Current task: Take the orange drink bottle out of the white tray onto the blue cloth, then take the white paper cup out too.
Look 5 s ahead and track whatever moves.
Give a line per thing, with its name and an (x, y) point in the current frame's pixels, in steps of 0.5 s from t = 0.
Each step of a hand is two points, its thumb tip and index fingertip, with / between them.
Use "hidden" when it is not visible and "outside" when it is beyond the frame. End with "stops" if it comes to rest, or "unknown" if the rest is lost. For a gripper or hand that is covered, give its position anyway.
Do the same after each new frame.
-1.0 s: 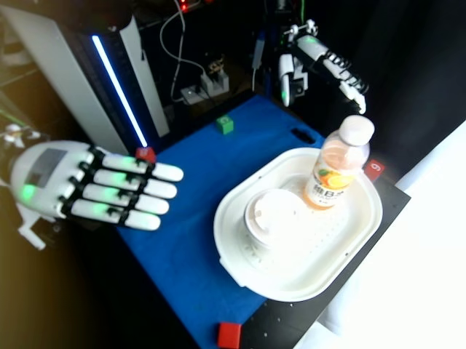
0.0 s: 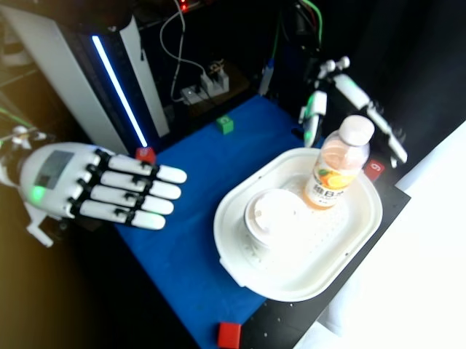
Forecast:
orange drink bottle: (338, 164) (331, 161) (321, 127) (268, 88) (259, 113) (269, 115) stops
white paper cup with lid: (274, 224) (274, 224) (274, 224) (274, 224) (274, 224) (274, 224) (274, 224) (274, 224) (274, 224) (242, 202) (210, 181)
left robot hand: (137, 169)/(184, 176) (136, 171)/(183, 180) (135, 172)/(182, 182) (135, 173)/(182, 183) (137, 171)/(182, 182) (153, 168)/(188, 179) (191, 159)/(245, 157) (280, 182)/(328, 195) (285, 198)/(325, 226) (248, 176)/(286, 195) (212, 154)/(246, 163)
right robot hand: (308, 145)/(404, 160) (301, 162)/(376, 171) (289, 142)/(361, 148) (247, 96)/(291, 110) (238, 113)/(287, 133) (242, 96)/(332, 120) (253, 87)/(347, 90) (269, 73)/(361, 76) (272, 76)/(359, 75) stops

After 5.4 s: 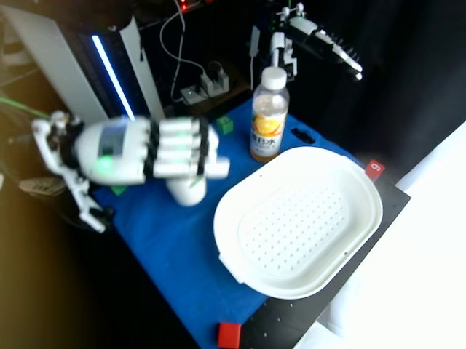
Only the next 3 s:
white paper cup with lid: (185, 164) (180, 170) (175, 176) stops
left robot hand: (182, 137)/(214, 138) (175, 140)/(215, 145) (167, 142)/(216, 153) (141, 111)/(188, 107) (118, 102)/(135, 74) (96, 109)/(66, 48) (83, 113)/(25, 32)
right robot hand: (274, 76)/(360, 73) (276, 76)/(362, 72) (279, 75)/(363, 71) (277, 71)/(365, 67) (282, 65)/(372, 56) (292, 57)/(383, 41) (298, 52)/(390, 32)

